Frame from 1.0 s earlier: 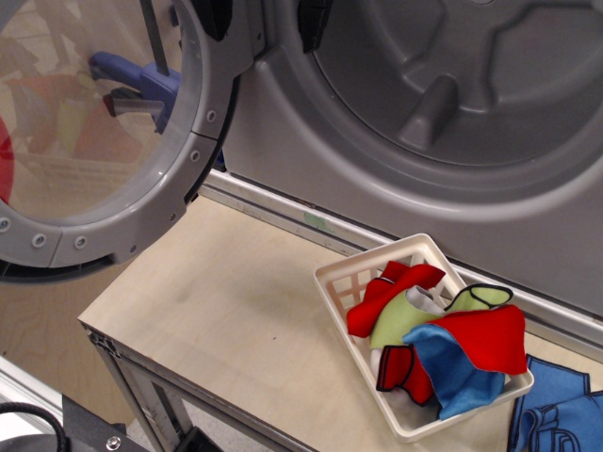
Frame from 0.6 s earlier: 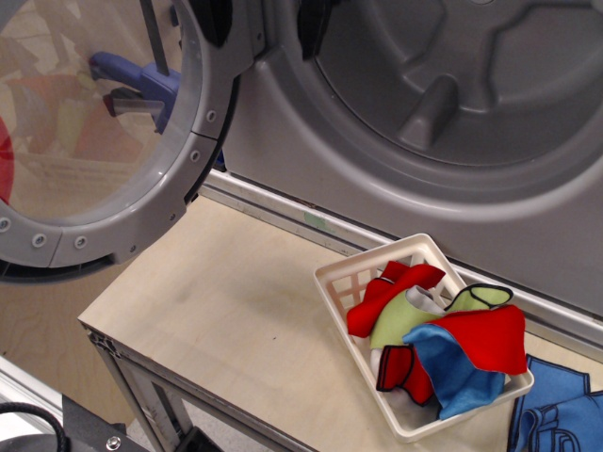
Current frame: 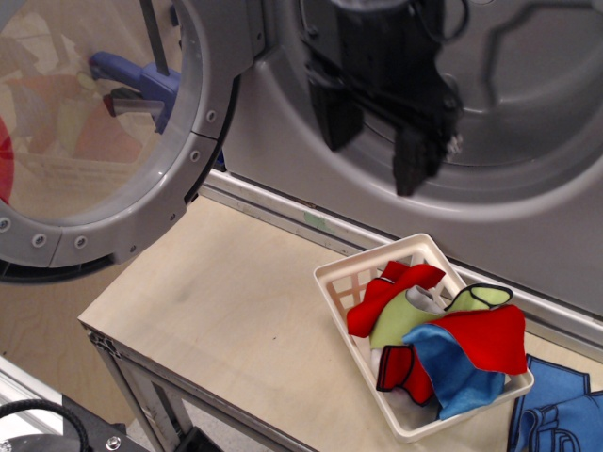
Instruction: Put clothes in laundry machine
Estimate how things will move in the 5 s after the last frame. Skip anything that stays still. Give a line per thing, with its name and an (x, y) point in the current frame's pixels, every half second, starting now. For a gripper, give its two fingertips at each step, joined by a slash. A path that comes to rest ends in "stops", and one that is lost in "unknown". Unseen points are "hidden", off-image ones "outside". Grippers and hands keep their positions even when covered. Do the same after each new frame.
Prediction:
red garment with black trim: (396, 330) (396, 330) (396, 330) (389, 328) (363, 320) (365, 330) (377, 342) (369, 291) (351, 209) (375, 135) (400, 61)
light green garment: (429, 315) (429, 315) (429, 315) (413, 315) (374, 300) (374, 314) (382, 330) (382, 296) (384, 226) (408, 153) (432, 80)
blue and red cloth: (468, 358) (468, 359) (468, 363) (461, 359) (437, 325) (434, 332) (437, 339) (443, 305) (454, 215) (485, 129) (516, 42)
white cloth: (407, 353) (407, 353) (407, 353) (403, 358) (394, 360) (397, 369) (403, 379) (401, 352) (391, 269) (415, 189) (440, 108)
black robot gripper: (336, 148)/(406, 194) (405, 251)/(475, 306) (425, 322)/(498, 379) (398, 322)/(471, 375) (351, 281)/(420, 322) (348, 298)/(403, 333) (361, 316)/(391, 340) (372, 273)/(393, 287) (380, 179)/(399, 189) (415, 94)/(435, 104) (450, 9)/(470, 18)

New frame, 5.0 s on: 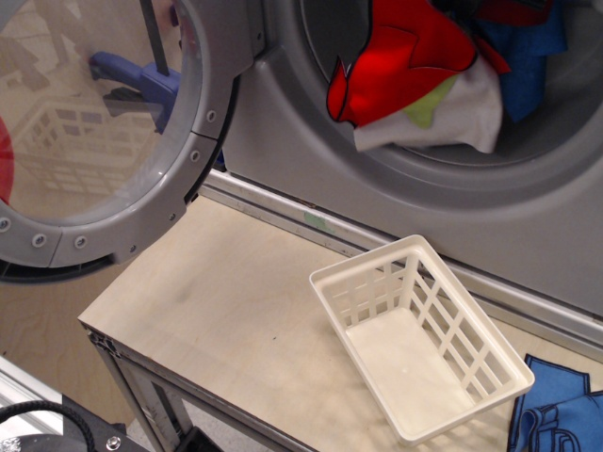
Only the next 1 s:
red garment with black trim: (400, 61) (385, 67) (375, 88)
light green garment: (432, 80) (416, 90) (407, 99)
blue and red cloth: (516, 42) (497, 53) (494, 64)
white cloth: (440, 108) (424, 119) (419, 132)
black robot gripper: (450, 9)/(470, 18) (439, 16)/(459, 25) (405, 19)/(447, 35)

